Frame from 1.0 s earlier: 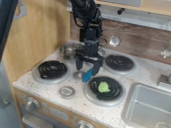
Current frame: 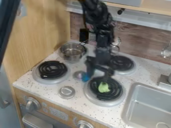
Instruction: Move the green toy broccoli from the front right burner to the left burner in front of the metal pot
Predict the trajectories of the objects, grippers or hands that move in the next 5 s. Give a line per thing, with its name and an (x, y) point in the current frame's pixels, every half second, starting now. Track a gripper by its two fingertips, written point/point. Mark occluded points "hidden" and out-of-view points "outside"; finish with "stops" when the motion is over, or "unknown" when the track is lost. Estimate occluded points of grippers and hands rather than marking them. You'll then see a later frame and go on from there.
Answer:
green toy broccoli: (104, 87) (105, 88) (104, 86) (106, 85) (111, 85) (112, 85) (112, 85) (112, 85) (112, 86) (110, 88) (108, 88)
black robot gripper: (89, 77)/(105, 83) (94, 83)/(109, 90) (93, 89)/(108, 96) (96, 90)/(107, 96) (99, 93)/(105, 96) (98, 88)/(101, 89) (98, 79)/(108, 83) (100, 73)/(115, 80) (101, 75)/(117, 81) (103, 85)/(118, 92) (103, 87)/(115, 93)

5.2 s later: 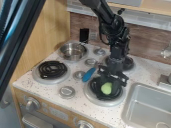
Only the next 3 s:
green toy broccoli: (107, 88) (91, 77) (69, 65) (62, 64) (60, 64) (56, 66) (53, 67)
black robot gripper: (103, 87)/(114, 93) (86, 77)/(97, 81) (65, 65)/(75, 68) (58, 65)/(68, 67) (56, 66)/(65, 68) (50, 68)/(63, 71) (46, 67)/(61, 70)

